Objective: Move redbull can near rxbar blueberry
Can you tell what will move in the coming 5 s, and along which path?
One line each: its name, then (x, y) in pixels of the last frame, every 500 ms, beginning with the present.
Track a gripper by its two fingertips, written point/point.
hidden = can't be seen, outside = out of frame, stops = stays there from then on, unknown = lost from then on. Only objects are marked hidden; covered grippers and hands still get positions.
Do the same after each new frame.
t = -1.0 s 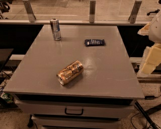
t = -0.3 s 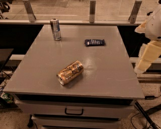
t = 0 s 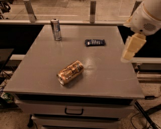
robot gripper: (124, 61)/(124, 25) (99, 51)/(103, 21) (80, 46)/(85, 21) (70, 44)/(76, 21) (65, 40)/(70, 21) (60, 37)/(65, 21) (57, 35)/(62, 21) (55, 33)/(59, 20) (51, 33)/(56, 21) (49, 32)/(54, 22) (50, 30)/(53, 24)

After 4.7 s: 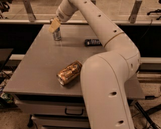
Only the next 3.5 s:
silver and blue Red Bull can: (56, 29) (55, 29) (59, 28) (64, 27) (70, 26) (74, 27) (77, 28) (80, 29)
robot gripper: (50, 31)/(54, 23) (50, 29)/(53, 24) (55, 28)/(56, 24) (60, 26)/(62, 23) (66, 25)/(67, 22) (70, 26)/(71, 22) (74, 27)/(75, 23) (76, 28)/(77, 24)

